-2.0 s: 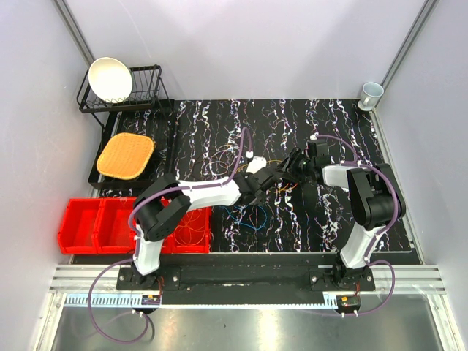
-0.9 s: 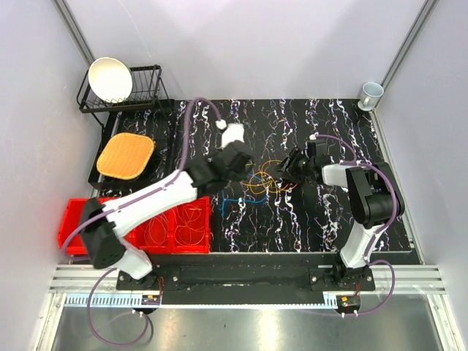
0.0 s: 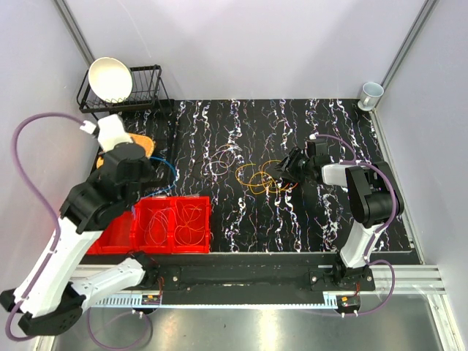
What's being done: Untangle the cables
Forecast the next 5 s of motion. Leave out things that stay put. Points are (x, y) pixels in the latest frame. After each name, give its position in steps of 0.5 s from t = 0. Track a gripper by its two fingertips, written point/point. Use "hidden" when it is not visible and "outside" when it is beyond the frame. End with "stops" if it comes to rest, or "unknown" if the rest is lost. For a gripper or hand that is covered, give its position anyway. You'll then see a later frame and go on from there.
blue cable: (155, 183) (133, 211) (120, 222) stops
robot's left gripper: (138, 154)/(138, 154) (110, 183)/(110, 183) (95, 198)/(95, 198) (95, 199)/(95, 199) (102, 194)/(103, 194) (96, 200)/(106, 191) (89, 206)/(109, 189) (120, 187)/(142, 176) (191, 171)/(212, 172) (221, 161)/(238, 161) (225, 162)/(239, 162)

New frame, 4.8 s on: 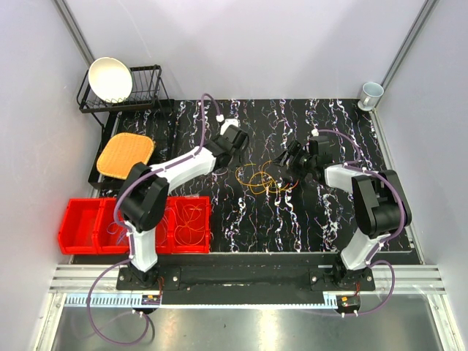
thin brown cable: (214, 162) (214, 162) (219, 139) (224, 111) (222, 138) (223, 158) (225, 185) (227, 191) (228, 198) stops
white cable: (222, 160) (222, 160) (225, 161) (227, 163) (231, 165) (231, 165) (231, 165) (231, 165) (231, 165) (231, 163) (231, 160)
robot's left gripper: (225, 162)/(239, 161) (222, 163)/(234, 162) (232, 157)/(232, 157) (232, 92)/(232, 92) (227, 127)/(227, 127) (220, 127)/(220, 127) (235, 163)/(235, 163) (229, 169)/(230, 169) (215, 175)/(235, 175) (218, 184)/(242, 184) (220, 184)/(236, 183)

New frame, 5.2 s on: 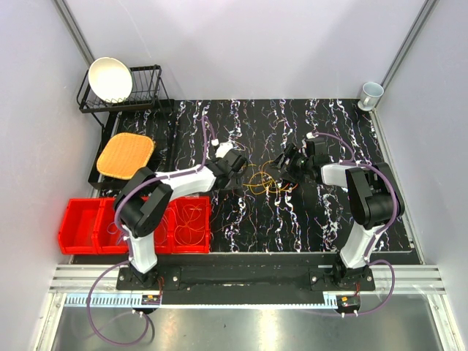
thin brown cable: (228, 200) (229, 198) (228, 192) (233, 164) (236, 158) (234, 163) (234, 163) (224, 154) (183, 132) (150, 139) (144, 165)
white cable: (231, 159) (232, 158) (233, 156) (245, 144) (241, 162) (240, 161) (244, 168) (240, 168) (233, 165) (248, 167) (251, 168)
robot's left gripper: (222, 185)/(236, 183) (230, 182)/(230, 182) (239, 177)/(239, 177) (239, 135)/(239, 135) (240, 147)/(240, 147) (237, 154)/(237, 154) (240, 156)/(240, 156) (238, 151)/(238, 151) (178, 122)/(178, 122) (150, 130)/(150, 130) (135, 158)/(135, 158)
robot's right gripper: (268, 166)/(280, 176) (267, 166)/(279, 175) (267, 165)/(278, 174) (267, 165)/(278, 174) (264, 165)/(272, 174) (265, 160)/(266, 164) (256, 169)/(256, 170) (253, 168)/(253, 168) (260, 166)/(260, 166) stops

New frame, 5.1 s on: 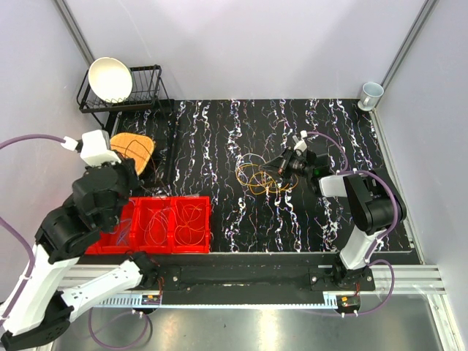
thin brown cable: (143, 168) (140, 192) (148, 208) (141, 211) (108, 211) (58, 210) (26, 213) (30, 227) (43, 236) (58, 241) (74, 242)
robot's left gripper: (135, 159)/(135, 159) (138, 183)/(138, 183) (151, 202)/(151, 202) (139, 202)/(139, 202) (96, 163)/(96, 163) (55, 183)/(55, 183) (32, 201)/(32, 201) (48, 213)/(48, 213) (63, 232)/(63, 232) (76, 218)/(76, 218) (93, 205)/(93, 204)
robot's right gripper: (261, 167)/(261, 167) (261, 168)/(261, 168) (261, 168)/(261, 168) (260, 168)/(260, 168) (260, 168)/(260, 168) (259, 170)/(259, 170) (256, 171)/(256, 171) stops

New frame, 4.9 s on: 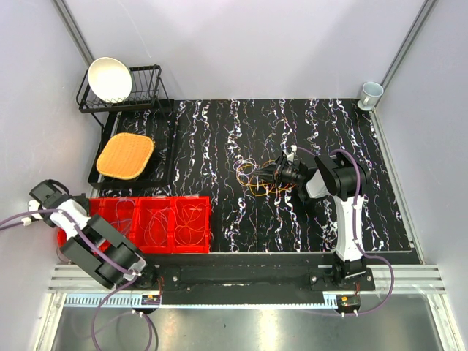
thin brown cable: (73, 241) (77, 243) (88, 240) stops
white cable: (246, 167) (246, 167) (246, 167) (246, 167) (246, 167) (246, 167) (246, 167) (243, 166) (235, 146) (219, 149) (201, 182)
robot's left gripper: (90, 206)/(90, 206) (93, 206)/(93, 181) (66, 185)/(76, 157) (76, 220)/(91, 197) (91, 227)/(95, 200) (88, 228)/(96, 200) (78, 204)/(96, 178) (111, 190)/(131, 169) (151, 166)/(172, 155) (147, 169)/(169, 159) (126, 188)/(151, 176)
robot's right gripper: (253, 173)/(253, 173) (253, 173)/(253, 173) (253, 173)/(253, 173) (253, 172)/(253, 172) (253, 173)/(253, 173) (252, 173)/(252, 173) (252, 173)/(252, 173) (252, 165)/(252, 165) (242, 141)/(242, 141) (225, 133)/(225, 133) (200, 177)/(200, 177)

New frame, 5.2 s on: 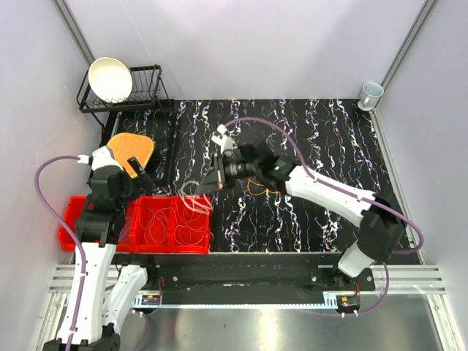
white cable: (195, 198) (190, 217) stops
yellow-orange cable: (269, 178) (269, 178) (269, 178) (269, 178) (269, 178) (269, 178) (269, 178) (269, 179) (259, 170) (245, 179) (237, 200)
robot's left gripper: (124, 189)/(149, 176) (123, 191)/(148, 178) (122, 191)/(147, 178) (117, 193)/(142, 178) (159, 171)/(183, 164) (226, 168)/(248, 168) (253, 181)/(272, 188) (264, 189)/(266, 190) (259, 143)/(259, 143) (256, 171)/(256, 171) (248, 187)/(250, 188)
robot's right gripper: (197, 191)/(197, 191) (192, 210)/(192, 210) (187, 213)/(196, 214) (215, 160)/(236, 161) (266, 157)/(286, 165) (268, 166)/(286, 176) (272, 165)/(290, 177) (271, 166)/(287, 178) (274, 164)/(290, 176) (273, 159)/(288, 171) (272, 160)/(288, 172)

